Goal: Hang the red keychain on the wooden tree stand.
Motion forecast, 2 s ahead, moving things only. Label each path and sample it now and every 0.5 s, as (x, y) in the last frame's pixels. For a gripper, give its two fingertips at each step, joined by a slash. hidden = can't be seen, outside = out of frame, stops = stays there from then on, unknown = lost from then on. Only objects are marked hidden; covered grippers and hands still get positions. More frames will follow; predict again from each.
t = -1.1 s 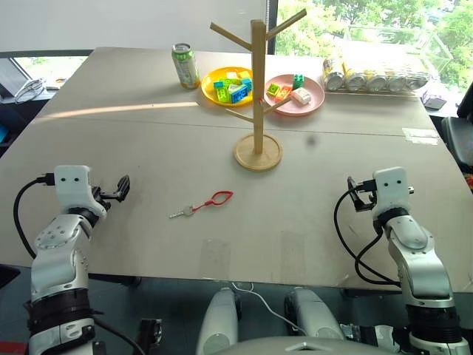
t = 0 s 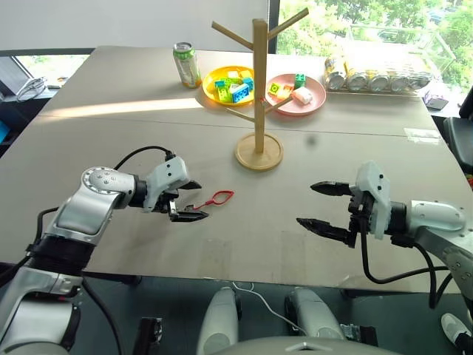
red keychain with key: (205, 204) (205, 204) (213, 190) (243, 129) (259, 102)
left gripper: (202, 187)/(209, 214) (209, 191)/(214, 210) (215, 186)/(217, 191) (234, 132)/(236, 137) (250, 104)/(251, 110)
right gripper: (310, 187)/(296, 219) (313, 190)/(298, 222) (314, 176)/(297, 208) (319, 131)/(294, 162) (319, 113)/(291, 145)

